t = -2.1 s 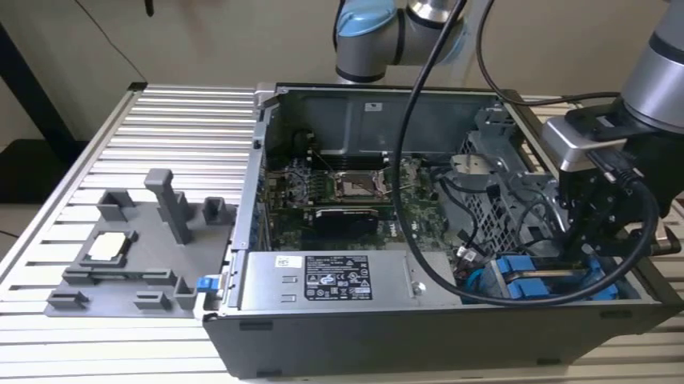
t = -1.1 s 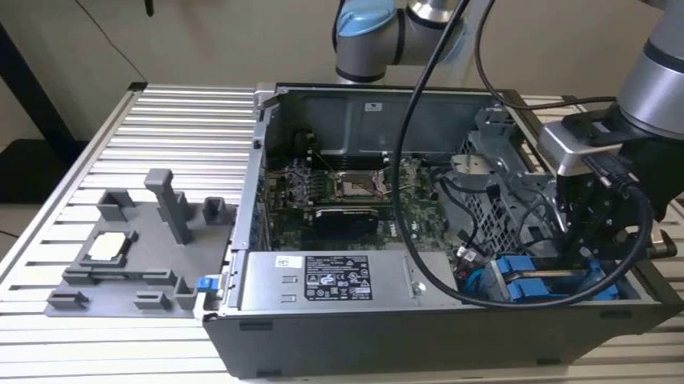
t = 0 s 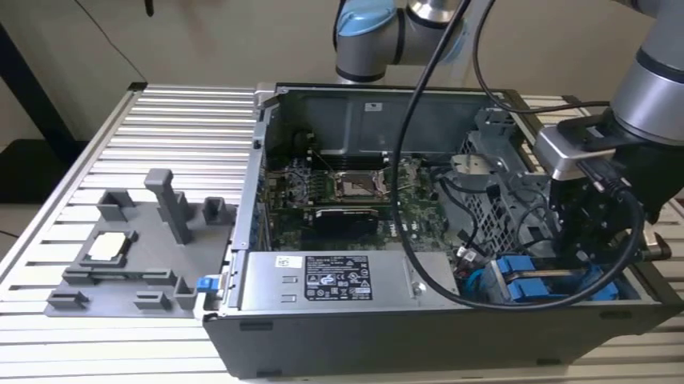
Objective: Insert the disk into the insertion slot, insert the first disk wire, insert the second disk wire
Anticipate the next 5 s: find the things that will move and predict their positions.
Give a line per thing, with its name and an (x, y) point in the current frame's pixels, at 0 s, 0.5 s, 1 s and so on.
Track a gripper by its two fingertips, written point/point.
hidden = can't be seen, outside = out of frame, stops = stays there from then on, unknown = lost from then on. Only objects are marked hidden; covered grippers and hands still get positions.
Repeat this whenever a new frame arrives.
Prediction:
gripper: (565, 255)/(570, 263) (569, 247)/(578, 259) (579, 236)/(588, 248) (586, 227)/(596, 239) (595, 216)/(606, 228) (595, 216)/(606, 228) (590, 210)/(600, 222) (579, 203)/(588, 214) (564, 197)/(572, 208) (546, 191)/(554, 202) (528, 182)/(535, 193)

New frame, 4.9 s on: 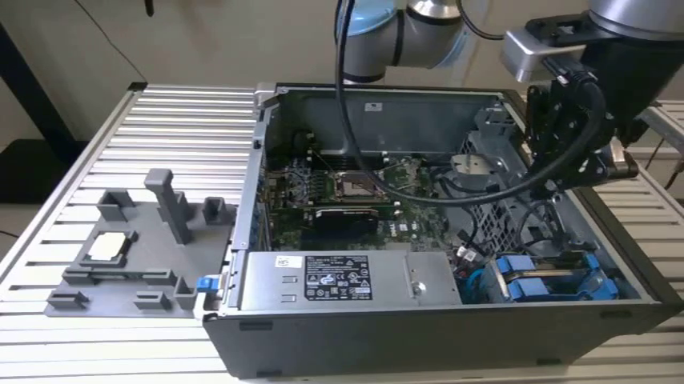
gripper: (532, 185)/(539, 195) (514, 174)/(521, 184) (505, 173)/(511, 183) (492, 175)/(498, 185) (487, 180)/(493, 189) (484, 180)/(491, 189) (484, 182)/(491, 191) (484, 184)/(491, 193) (483, 187)/(490, 195) stops

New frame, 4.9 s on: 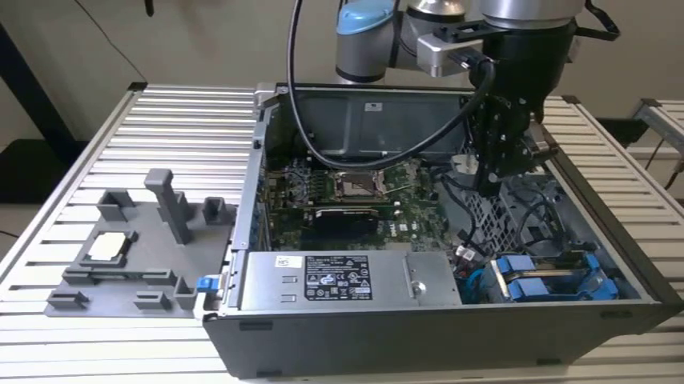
black disk data cable: (470, 187) (474, 189) (480, 193) (486, 198) (497, 203) (507, 207) (512, 212) (515, 215) (510, 213) (506, 211) (503, 209)
gripper: (485, 190)/(488, 193) (489, 192)/(492, 196) (499, 200)/(502, 204) (509, 210)/(513, 214) (520, 221)/(524, 225) (532, 233)/(536, 237) (546, 243)/(550, 247) (552, 243)/(556, 248) (544, 232)/(548, 237) (538, 232)/(542, 236) (537, 231)/(541, 236)

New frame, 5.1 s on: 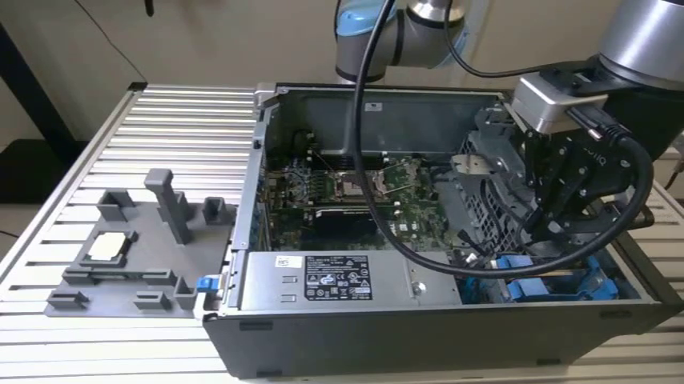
gripper: (537, 231)/(541, 236) (537, 230)/(540, 235) (535, 228)/(538, 232) (535, 228)/(538, 232) (535, 228)/(539, 232) (538, 229)/(542, 233) (542, 230)/(545, 235) (542, 231)/(546, 235) (542, 234)/(545, 239) (545, 239)/(549, 244) (549, 245)/(552, 250)

